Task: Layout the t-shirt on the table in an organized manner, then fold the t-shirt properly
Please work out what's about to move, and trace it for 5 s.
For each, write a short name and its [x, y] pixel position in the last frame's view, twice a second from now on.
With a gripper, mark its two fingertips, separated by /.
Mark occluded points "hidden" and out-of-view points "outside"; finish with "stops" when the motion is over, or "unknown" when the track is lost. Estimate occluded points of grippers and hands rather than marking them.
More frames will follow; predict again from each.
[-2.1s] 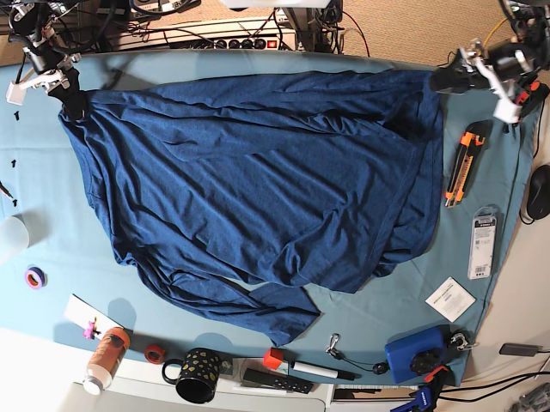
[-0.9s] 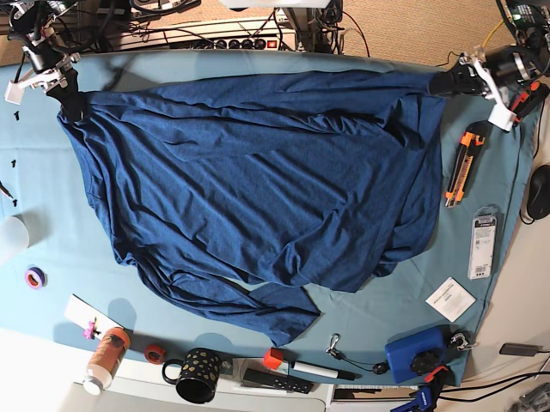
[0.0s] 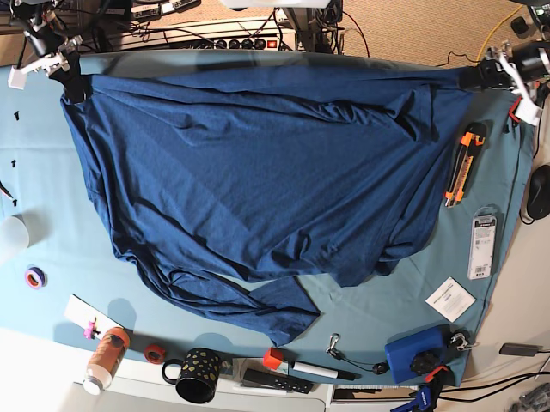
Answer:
blue t-shirt: [261, 178] [263, 177] [262, 188] [262, 194] [262, 195] [262, 194] [260, 197] [260, 201] stops
robot's left gripper: [469, 93]/[468, 93] [476, 93]/[475, 93] [478, 121]/[477, 121] [481, 140]/[480, 140] [481, 141]/[480, 140] [468, 151]/[467, 151] [456, 180]/[455, 180] [462, 182]/[461, 182] [471, 191]/[454, 186] [477, 193]/[459, 188] [479, 193]/[461, 188]
robot's right gripper: [87, 95]/[87, 94] [86, 92]/[86, 91] [83, 125]/[83, 125] [111, 136]/[111, 136] [120, 141]/[119, 140] [119, 139]/[118, 138] [113, 142]/[112, 141] [110, 153]/[109, 153] [111, 163]/[105, 159] [75, 127]/[71, 121] [84, 140]/[76, 128]

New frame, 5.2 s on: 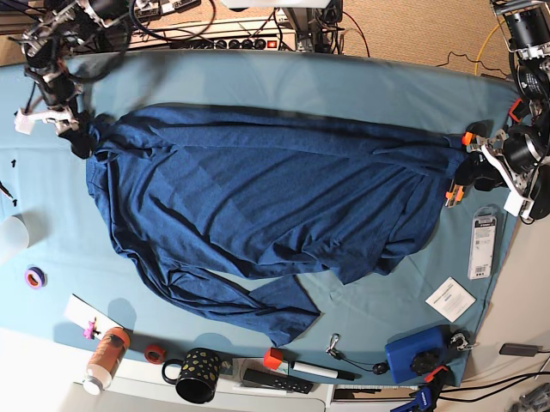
orange and black utility knife: [464, 165] [464, 165] [464, 165] [453, 160] [453, 160] [453, 160] [459, 161] [472, 179] [474, 183] stops
robot's left gripper: [479, 193]/[461, 188] [479, 193]/[461, 188] [479, 193]/[461, 188] [466, 160]/[447, 160] [506, 156]/[489, 159] [469, 127]/[469, 127] [445, 142]/[444, 142] [491, 171]/[491, 171] [466, 180]/[466, 180] [447, 199]/[447, 199] [462, 201]/[461, 201]
robot's right gripper: [95, 151]/[87, 137] [102, 150]/[95, 136] [101, 145]/[100, 144] stops

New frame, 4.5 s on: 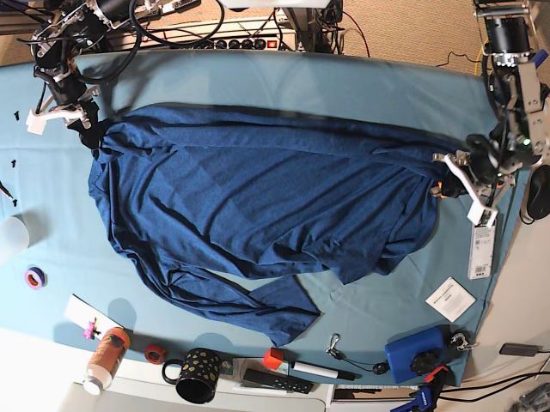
orange and black utility knife: [474, 183] [475, 183] [476, 185] [480, 189] [484, 192] [484, 192] [482, 188] stops
robot's left gripper: [447, 199]/[447, 199] [462, 201]/[461, 201] [465, 206]/[464, 206] [431, 199]/[431, 199] [469, 203]/[468, 203] [487, 205]/[468, 206] [487, 157]/[471, 164] [481, 162]/[466, 168] [455, 177]/[439, 181] [446, 172]/[444, 172] [466, 144]/[464, 144]
robot's right gripper: [103, 143]/[102, 142] [103, 143]/[102, 142] [103, 143]/[102, 142] [103, 143]/[103, 142] [103, 143]/[103, 142] [103, 143]/[103, 142] [103, 143]/[103, 142] [103, 143]/[103, 142] [104, 143]/[103, 142] [107, 144]/[107, 143] [111, 122]/[110, 121]

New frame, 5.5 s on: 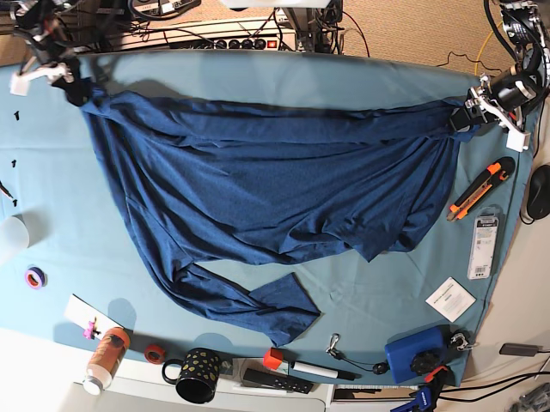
blue t-shirt: [269, 190] [268, 180] [266, 171] [266, 164] [266, 162] stops
robot's left gripper: [459, 132]/[458, 133] [458, 128]/[457, 128] [474, 125]/[473, 125] [476, 111]/[475, 111] [477, 120]/[475, 120] [477, 121]/[475, 121] [485, 124]/[469, 124] [488, 145]/[472, 145] [491, 193]/[476, 190] [433, 226]/[414, 219] [398, 230]/[380, 226]
robot's right gripper: [87, 99]/[87, 98] [77, 94]/[76, 93] [75, 89]/[74, 88] [70, 90]/[69, 89] [69, 90]/[69, 89] [70, 91]/[67, 88] [71, 93]/[66, 88] [71, 94]/[66, 88] [67, 116]/[62, 111] [126, 162]/[120, 160] [162, 162]/[154, 162]

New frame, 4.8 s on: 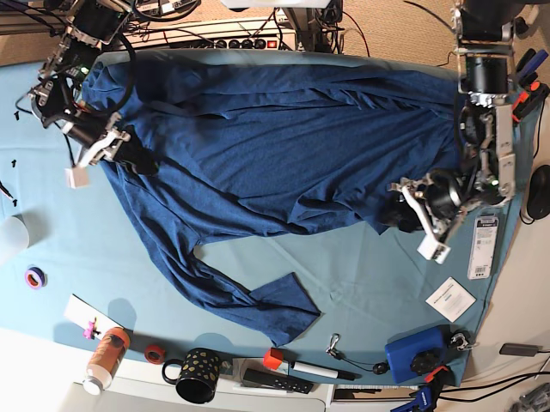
robot's left gripper: [401, 233]/[381, 226] [385, 229]/[379, 227] [400, 257]/[400, 257] [432, 254]/[428, 253] [457, 256]/[439, 255] [449, 268]/[432, 263] [450, 229]/[434, 223] [428, 226]/[413, 219] [413, 224]/[412, 224] [444, 247]/[442, 247] [454, 238]/[452, 238]
robot's right gripper: [159, 163]/[152, 163] [162, 161]/[154, 162] [160, 157]/[152, 158] [173, 156]/[165, 155] stops

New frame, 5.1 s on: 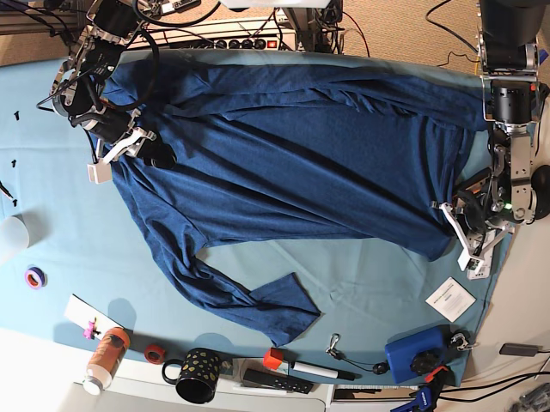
robot's left gripper: [453, 238]/[451, 238] [458, 256]/[436, 252] [461, 255]/[442, 257] [460, 246]/[445, 253] [422, 252]/[408, 257] [419, 248]/[418, 249] [424, 249]/[423, 249] [398, 250]/[397, 250] [388, 250]/[386, 250] stops
robot's right gripper: [177, 158]/[168, 157] [177, 158]/[168, 157] [177, 157]/[168, 157] [177, 158]/[168, 157] [177, 158]/[168, 157] [157, 191]/[141, 190] [127, 227]/[111, 222] [128, 225]/[114, 218] [126, 239]/[113, 230] [144, 248]/[135, 236] [162, 242]/[152, 231]

